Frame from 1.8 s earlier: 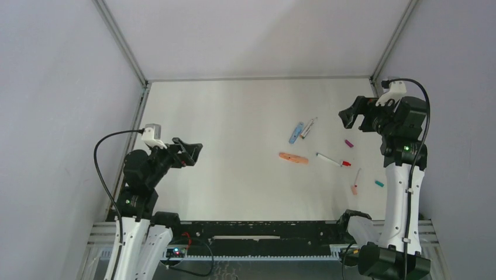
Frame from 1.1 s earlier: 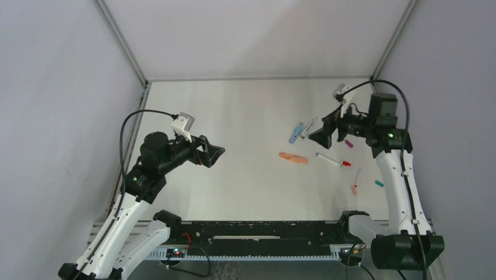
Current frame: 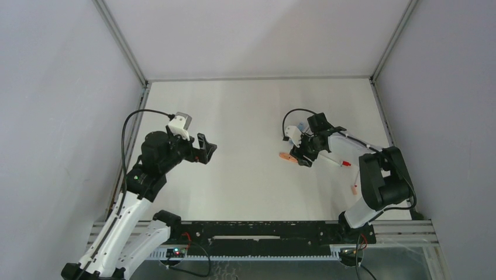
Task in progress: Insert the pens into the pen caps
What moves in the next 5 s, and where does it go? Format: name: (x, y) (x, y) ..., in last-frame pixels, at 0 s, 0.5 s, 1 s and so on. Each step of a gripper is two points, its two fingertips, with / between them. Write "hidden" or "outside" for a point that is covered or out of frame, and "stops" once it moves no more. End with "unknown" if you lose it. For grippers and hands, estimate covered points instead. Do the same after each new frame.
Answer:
orange highlighter: (294, 158) (294, 158) (292, 159) (291, 160) (288, 158) (282, 159) (279, 162) stops
robot's left gripper: (196, 139)/(216, 145) (196, 138)/(216, 145) (195, 139)/(215, 145) (194, 138)/(214, 145) (222, 150)/(235, 155) (244, 159)/(251, 164) (250, 160)/(260, 176) (256, 166)/(266, 181) (263, 176)/(265, 170) (272, 173)/(268, 158) (275, 163)/(273, 157)
robot's right gripper: (299, 164)/(304, 152) (298, 165)/(302, 157) (298, 165)/(299, 161) (297, 165)/(298, 161) (292, 160)/(292, 156) (286, 160)/(286, 156) (285, 163)/(285, 159) (284, 164)/(284, 160) (285, 160)/(286, 156) (285, 160)/(286, 156) (283, 163)/(283, 159)

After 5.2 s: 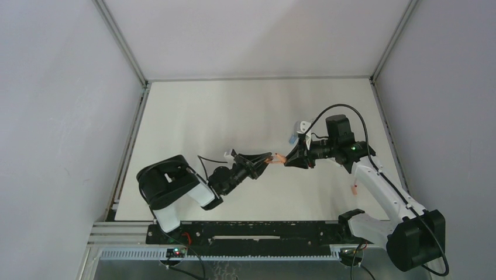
robot's left gripper: (272, 156)/(271, 155) (267, 152)/(267, 151) (266, 144)/(267, 144) (269, 152)/(270, 155) (272, 160)/(273, 163) (275, 159)/(276, 162) (276, 158)/(277, 161) (277, 159)/(277, 161) (280, 159)/(280, 162) (281, 158)/(282, 161) (279, 155)/(279, 157)
robot's right gripper: (284, 164)/(284, 159) (282, 165)/(282, 161) (284, 171)/(284, 157) (284, 173)/(284, 155) (281, 181)/(278, 163) (276, 175)/(275, 166) (276, 172)/(276, 170) (277, 174)/(277, 172) (278, 173)/(278, 171) (279, 172)/(279, 170) (280, 169)/(280, 168)

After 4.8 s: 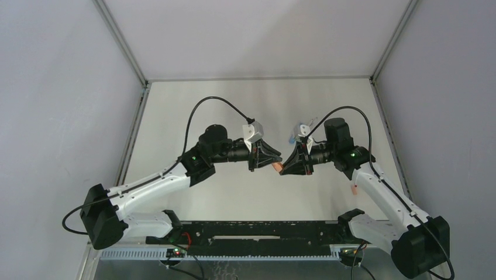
orange highlighter: (277, 166) (275, 162) (273, 159) (275, 156) (277, 155) (277, 152) (277, 150) (278, 150) (279, 151) (281, 154) (282, 155)
robot's left gripper: (281, 157)/(282, 159) (276, 152)/(276, 154) (269, 149)/(270, 150) (264, 139)/(264, 140) (269, 144)/(269, 144) (270, 144)/(270, 144) (271, 140)/(271, 140) (274, 141)/(274, 142) (276, 144)/(276, 145) (277, 142)/(277, 143) (279, 146)/(280, 146)
robot's right gripper: (280, 171)/(280, 169) (281, 166)/(281, 165) (281, 163)/(281, 161) (280, 151)/(280, 149) (278, 150)/(280, 144) (283, 156)/(285, 145) (282, 156)/(282, 152) (282, 154)/(282, 152) (282, 157)/(282, 155) (281, 155)/(281, 153) (283, 155)/(284, 148)

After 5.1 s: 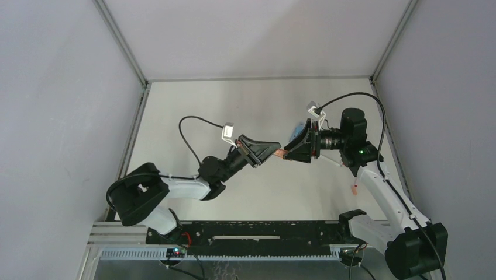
orange highlighter: (281, 154) (281, 151) (282, 151) (283, 149) (283, 149) (284, 148) (284, 148) (237, 140) (203, 135) (199, 135) (196, 136)
robot's left gripper: (278, 144)/(278, 145) (275, 141)/(275, 142) (277, 141)/(278, 142) (261, 138)/(263, 144) (269, 149)/(273, 156) (284, 150)/(285, 152) (286, 151)/(286, 151) (240, 142)/(240, 142) (206, 136)/(206, 136) (194, 140)/(197, 136) (183, 135)/(188, 130)
robot's right gripper: (284, 156)/(285, 148) (285, 155)/(285, 154) (285, 156)/(286, 154) (288, 155)/(288, 153) (290, 154)/(290, 153) (290, 154)/(290, 153) (290, 158)/(290, 151) (294, 160)/(297, 144) (295, 159)/(300, 144) (296, 159)/(301, 143) (303, 157)/(310, 140)

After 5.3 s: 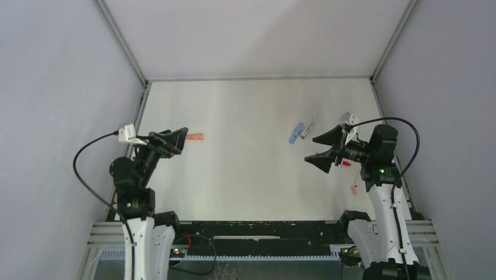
robot's left gripper: (171, 130)/(186, 128) (193, 142)/(205, 141) (192, 150)/(210, 155) (190, 149)/(209, 154) (186, 147)/(206, 153) (183, 145)/(204, 151) (185, 146)/(205, 152) (187, 148)/(207, 152) (199, 144)/(213, 146) (227, 154)/(234, 162) (227, 150)/(234, 157)
robot's right gripper: (306, 157)/(313, 139) (307, 159)/(315, 139) (315, 154)/(327, 140) (327, 155)/(341, 144) (345, 152)/(360, 143) (371, 172)/(382, 166) (375, 181)/(383, 175) (376, 187)/(381, 183) (378, 185)/(378, 185) (337, 164)/(337, 163) (296, 173)/(297, 172)

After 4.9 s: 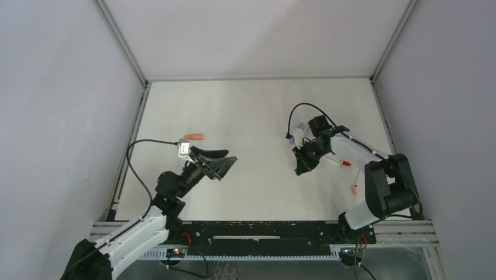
white pen: (329, 159) (329, 159) (329, 159) (329, 159) (329, 159) (328, 160) (320, 154) (313, 145) (314, 142) (317, 140) (319, 138)
robot's left gripper: (228, 151)/(235, 158) (222, 150)/(230, 156) (222, 151)/(229, 157) (221, 151)/(229, 157) (222, 152)/(230, 158) (222, 153)/(230, 158) (223, 154)/(231, 160) (245, 162)/(253, 164) (263, 166)/(270, 165) (284, 170)/(291, 177) (281, 168)/(278, 181)
robot's right gripper: (298, 172)/(298, 172) (296, 174)/(296, 174) (291, 176)/(298, 172) (322, 157)/(330, 152) (328, 160)/(335, 155) (326, 160)/(328, 158) (315, 156)/(315, 156) (315, 140)/(315, 140) (314, 140)/(314, 140) (317, 138)/(318, 138) (321, 137)/(321, 137)

